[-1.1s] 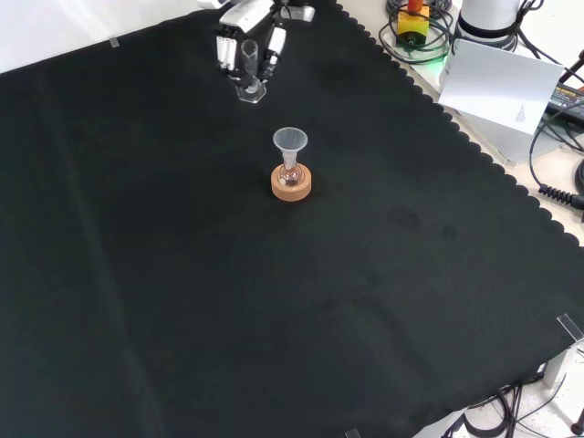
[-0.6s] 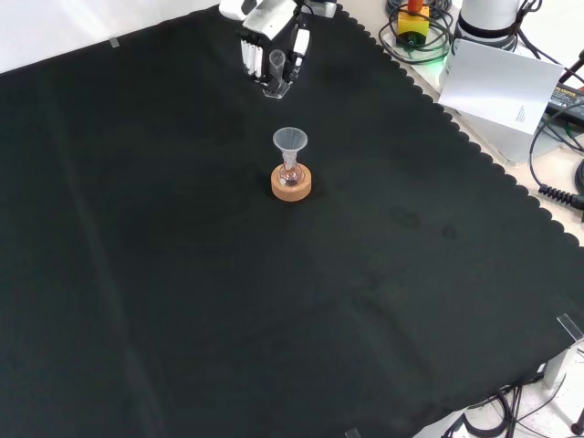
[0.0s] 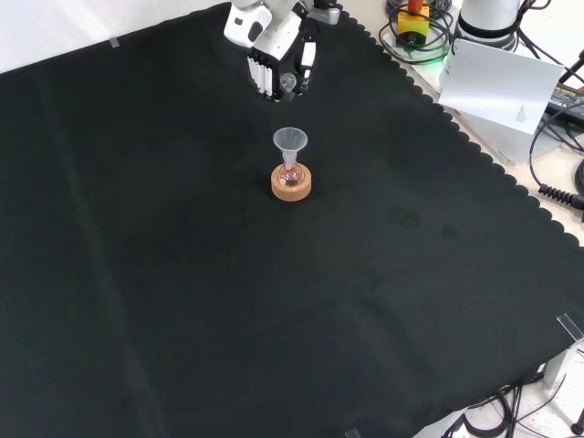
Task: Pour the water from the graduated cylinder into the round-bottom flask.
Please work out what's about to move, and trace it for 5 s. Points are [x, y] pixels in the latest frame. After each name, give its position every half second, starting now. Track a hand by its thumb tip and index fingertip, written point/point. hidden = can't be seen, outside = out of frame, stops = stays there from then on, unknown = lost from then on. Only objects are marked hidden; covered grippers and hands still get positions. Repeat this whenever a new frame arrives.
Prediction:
clear graduated cylinder: [287, 81] [287, 85] [286, 87] [287, 90] [289, 92] stops
white five-fingered robot hand: [300, 90]/[276, 98] [300, 93]/[277, 104] [301, 93]/[278, 106] stops

